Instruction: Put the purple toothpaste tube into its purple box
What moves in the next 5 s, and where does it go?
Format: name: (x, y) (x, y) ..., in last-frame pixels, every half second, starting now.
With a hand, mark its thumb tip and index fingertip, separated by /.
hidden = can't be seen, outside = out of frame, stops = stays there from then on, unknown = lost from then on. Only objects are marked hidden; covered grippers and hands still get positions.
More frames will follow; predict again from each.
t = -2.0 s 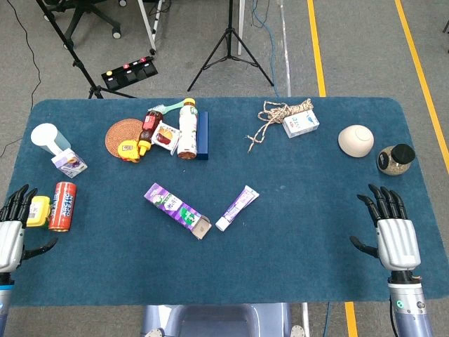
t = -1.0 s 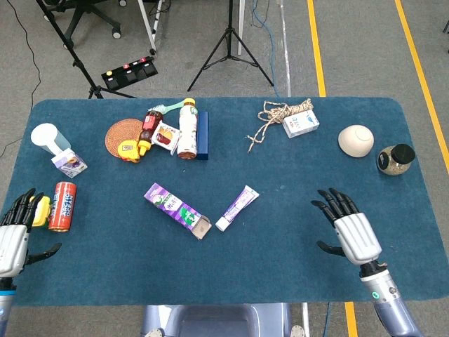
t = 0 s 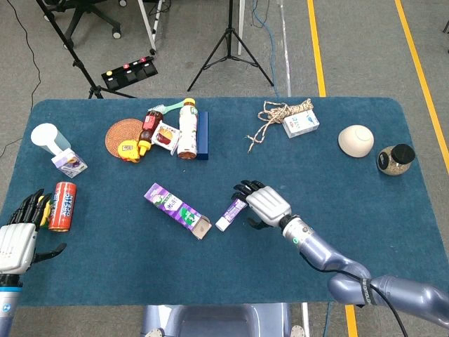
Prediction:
purple toothpaste tube: (237, 209) (237, 209) (237, 209) (239, 210) (239, 211) (239, 211) (239, 211) (239, 211) (239, 211) (241, 209) (252, 205)
left robot hand: (66, 244)/(51, 194) (68, 242)/(54, 192) (68, 242)/(54, 192) (69, 243)/(55, 193) (70, 244)/(56, 194) (70, 245)/(57, 194) (69, 244)/(55, 193) (68, 244)/(54, 192) (69, 244)/(56, 193) (71, 244)/(57, 194) (85, 240)/(81, 189)
right robot hand: (248, 220)/(232, 197) (245, 215)/(227, 192) (247, 213)/(232, 192) (256, 214)/(243, 191) (257, 216)/(241, 189) (245, 224)/(230, 189) (234, 222)/(221, 193) (234, 221)/(223, 195) (238, 219)/(228, 196) (241, 217)/(230, 195) (250, 211)/(242, 189)

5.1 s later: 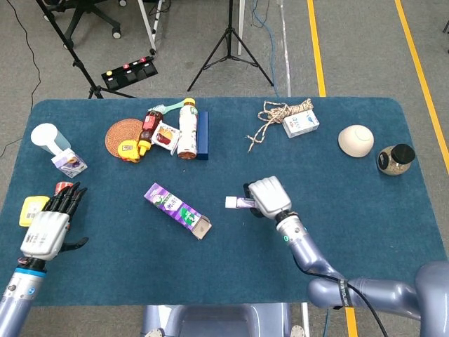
purple toothpaste tube: (254, 204) (272, 202) (282, 201) (289, 200) (294, 197) (292, 200) (281, 205) (268, 209) stops
purple toothpaste box: (177, 210) (177, 210) (177, 210) (177, 210) (177, 210) (180, 209) (189, 205) (200, 201) (206, 199) stops
left robot hand: (88, 239)/(86, 188) (128, 226)/(153, 189) (161, 216)/(187, 195) (171, 213)/(199, 195) (171, 213)/(194, 197) (169, 213)/(188, 196) (175, 212)/(194, 191) (186, 210)/(206, 186) (192, 209)/(211, 183) (194, 209)/(214, 183) (195, 209)/(216, 183)
right robot hand: (252, 210)/(245, 188) (269, 209)/(263, 187) (278, 207)/(274, 186) (285, 205)/(283, 183) (290, 203)/(288, 182) (288, 206)/(286, 184) (278, 211)/(274, 189) (265, 216)/(260, 193) (260, 218)/(255, 194) stops

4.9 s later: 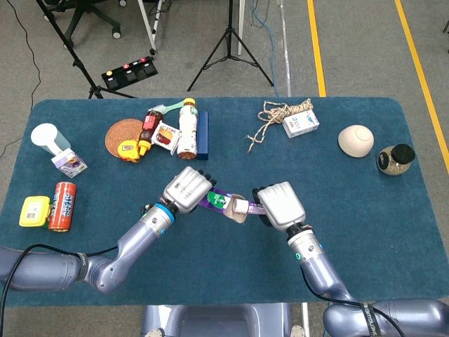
purple toothpaste tube: (265, 209) (269, 209) (271, 211) (269, 211) (266, 212) (261, 214) (257, 214) (254, 209) (253, 201) hidden hidden
purple toothpaste box: (207, 197) (210, 197) (211, 199) (214, 201) (216, 202) (220, 203) (222, 204) (225, 206) (227, 203) (230, 201) (227, 198)
left robot hand: (194, 209)/(215, 183) (199, 207)/(219, 183) (203, 209)/(222, 184) (206, 212)/(224, 186) (208, 213)/(226, 187) (210, 214)/(229, 189) (212, 216)/(230, 190) (214, 218)/(234, 194) (217, 216)/(233, 190) (222, 213)/(237, 187) (220, 209)/(236, 183)
right robot hand: (260, 216)/(253, 192) (265, 216)/(253, 192) (262, 219)/(253, 195) (258, 220)/(251, 196) (254, 220)/(246, 197) (249, 221)/(240, 199) (246, 221)/(236, 199) (242, 218)/(232, 194) (240, 211)/(236, 171) (280, 192)/(275, 143) (312, 179)/(309, 128)

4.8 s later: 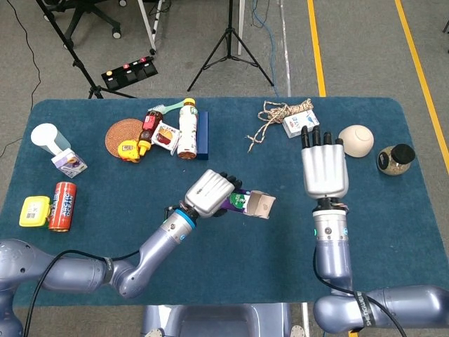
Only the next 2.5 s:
purple toothpaste box: (232, 200) (219, 196) (206, 199) (210, 200) stops
left robot hand: (226, 211)/(241, 184) (211, 206)/(227, 180) (199, 207)/(213, 185) (203, 208)/(221, 178) (184, 207)/(202, 165) (128, 214)/(130, 162)
right robot hand: (308, 179)/(304, 126) (319, 180)/(315, 131) (329, 184)/(322, 142) (330, 181)/(324, 145) (328, 182)/(324, 148) (337, 197)/(336, 159)

